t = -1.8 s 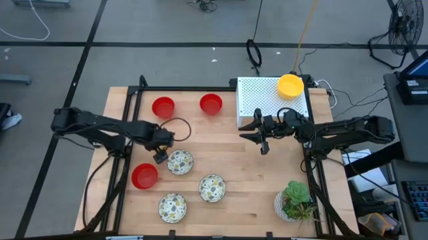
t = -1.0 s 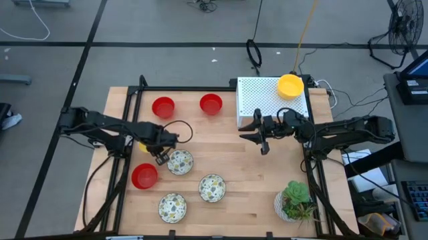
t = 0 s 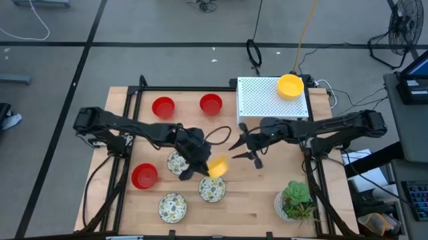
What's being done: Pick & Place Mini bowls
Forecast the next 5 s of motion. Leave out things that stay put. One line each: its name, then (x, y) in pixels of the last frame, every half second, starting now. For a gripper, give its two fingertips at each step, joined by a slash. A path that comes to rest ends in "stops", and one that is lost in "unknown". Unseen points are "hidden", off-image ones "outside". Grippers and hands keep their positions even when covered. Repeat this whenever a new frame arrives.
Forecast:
yellow mini bowl: (217, 167) (218, 170) (220, 172) (223, 164) (244, 128) (272, 92) (290, 82) (294, 81) (295, 80) (292, 84) (291, 85)
robot's left gripper: (210, 175)/(210, 176) (211, 178)/(210, 178) (210, 177)/(210, 178) (217, 171)/(212, 179) (223, 132)/(224, 149) (220, 123)/(224, 138) (219, 122)/(223, 134) (219, 122)/(223, 133) (217, 123)/(221, 135) (214, 126)/(218, 136) (184, 168)/(188, 176)
robot's right gripper: (232, 157)/(229, 151) (231, 177)/(226, 172) (229, 178)/(229, 177) (229, 174)/(229, 174) (240, 143)/(240, 143) (260, 101)/(260, 101) (281, 86)/(281, 86) (282, 85)/(282, 85) (282, 85)/(282, 85) (279, 86)/(284, 83) (279, 86)/(285, 83)

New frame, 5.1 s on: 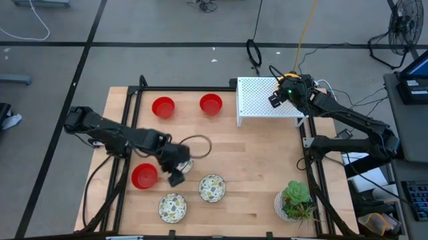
red mini bowl: (144, 176) (144, 176) (153, 172) (168, 164) (183, 157) (202, 155) (218, 149) (225, 145) stops
robot's left gripper: (176, 174)/(180, 182) (145, 180)/(153, 186) (146, 179)/(152, 184) (153, 187)/(153, 187) (180, 171)/(180, 171) (199, 170)/(199, 171) (217, 163)/(217, 163) (218, 154)/(218, 154) (218, 153)/(217, 155) (220, 153)/(219, 157) (214, 147)/(214, 156)
robot's right gripper: (279, 86)/(285, 83) (279, 86)/(285, 83) (279, 86)/(285, 83) (279, 86)/(284, 83) (267, 93)/(271, 89) (245, 121)/(245, 115) (243, 135)/(242, 129) (243, 134)/(243, 128) (243, 134)/(243, 128) (244, 136)/(244, 130) (242, 143)/(242, 138)

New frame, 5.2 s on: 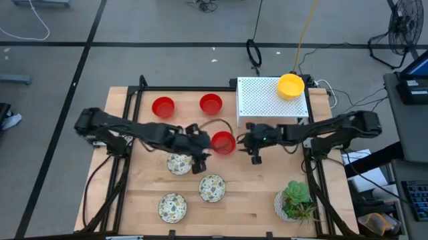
red mini bowl: (223, 143) (223, 143) (226, 140) (232, 123) (249, 92) (253, 87) stops
red mini bowl: (211, 104) (211, 104) (211, 104) (211, 104) (211, 104) (211, 104) (211, 104) (211, 104) (211, 104) (210, 105) (210, 115)
robot's left gripper: (209, 146)/(211, 154) (202, 141)/(204, 150) (202, 142)/(204, 151) (202, 142)/(204, 151) (202, 142)/(204, 151) (202, 142)/(203, 151) (203, 132)/(204, 141) (196, 111)/(199, 119) (206, 105)/(208, 112) (207, 111)/(208, 118) (209, 123)/(209, 123)
robot's right gripper: (238, 149)/(237, 144) (230, 156)/(228, 150) (227, 153)/(227, 153) (230, 140)/(230, 140) (242, 102)/(242, 102) (245, 95)/(245, 95) (243, 95)/(244, 93) (246, 91)/(250, 86) (252, 97)/(255, 91) (250, 103)/(253, 97) (248, 106)/(251, 101)

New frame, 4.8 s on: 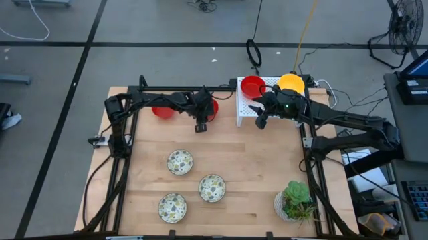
red mini bowl: (207, 109) (216, 128) (219, 140) (218, 143) (217, 143) (217, 143) (218, 143) (219, 143) (228, 123) (238, 103) (249, 87)
robot's left gripper: (208, 118)/(208, 120) (214, 138)/(214, 139) (217, 153)/(216, 153) (218, 152)/(218, 155) (219, 150)/(219, 157) (206, 144)/(206, 151) (204, 140)/(205, 148) (204, 138)/(204, 146) (202, 139)/(202, 147) (202, 134)/(203, 142) (202, 129)/(203, 136)
robot's right gripper: (249, 105)/(252, 100) (247, 109)/(250, 103) (243, 116)/(246, 110) (241, 123)/(243, 117) (244, 127)/(246, 121) (237, 144)/(237, 137) (227, 152)/(226, 146) (222, 156)/(221, 151) (222, 143)/(222, 143) (243, 90)/(243, 90) (246, 82)/(246, 82)

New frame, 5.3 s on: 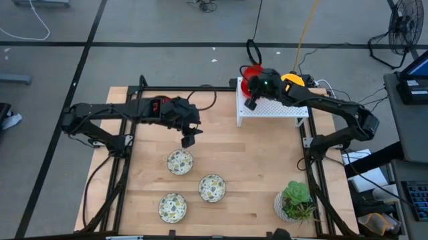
red mini bowl: (255, 77) (255, 82) (253, 86) stops
red mini bowl: (163, 107) (163, 107) (163, 107) (163, 107) (163, 107) (163, 107) (164, 109) (184, 121) (207, 134) (220, 142) (227, 148)
robot's left gripper: (201, 123)/(203, 131) (200, 119)/(202, 126) (191, 113)/(194, 120) (175, 106)/(179, 113) (165, 107)/(170, 112) (168, 111)/(173, 115) (168, 114)/(173, 118) (190, 129)/(190, 129) (210, 147)/(210, 147) (224, 152)/(224, 153) (228, 159)/(228, 159)
robot's right gripper: (246, 86)/(246, 86) (245, 91)/(246, 90) (246, 91)/(249, 86) (250, 92)/(253, 86) (250, 93)/(253, 87) (250, 93)/(253, 87) (250, 93)/(253, 87) (249, 94)/(252, 88) (245, 103)/(247, 98) (239, 118)/(240, 112) (239, 127)/(240, 120)

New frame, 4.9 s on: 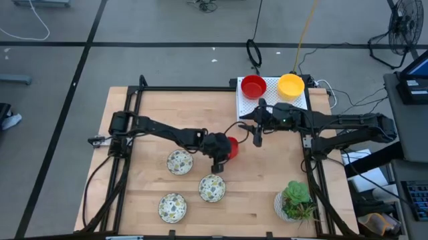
red mini bowl: (227, 148) (227, 148) (227, 148) (227, 148) (228, 147) (230, 146) (232, 128) (252, 88) (257, 78) (256, 80) (255, 82)
robot's left gripper: (229, 158)/(229, 158) (228, 157)/(228, 160) (223, 152)/(224, 159) (208, 143)/(208, 150) (206, 142)/(206, 149) (204, 142)/(205, 150) (203, 143)/(203, 150) (203, 139)/(204, 147) (203, 135)/(204, 143) stops
robot's right gripper: (239, 125)/(240, 118) (239, 128)/(240, 122) (241, 133)/(242, 127) (237, 158)/(236, 152) (231, 163)/(230, 156) (229, 160)/(229, 159) (228, 145)/(228, 145) (249, 92)/(249, 92) (247, 86)/(247, 86) (245, 90)/(245, 90) (246, 92)/(246, 91)

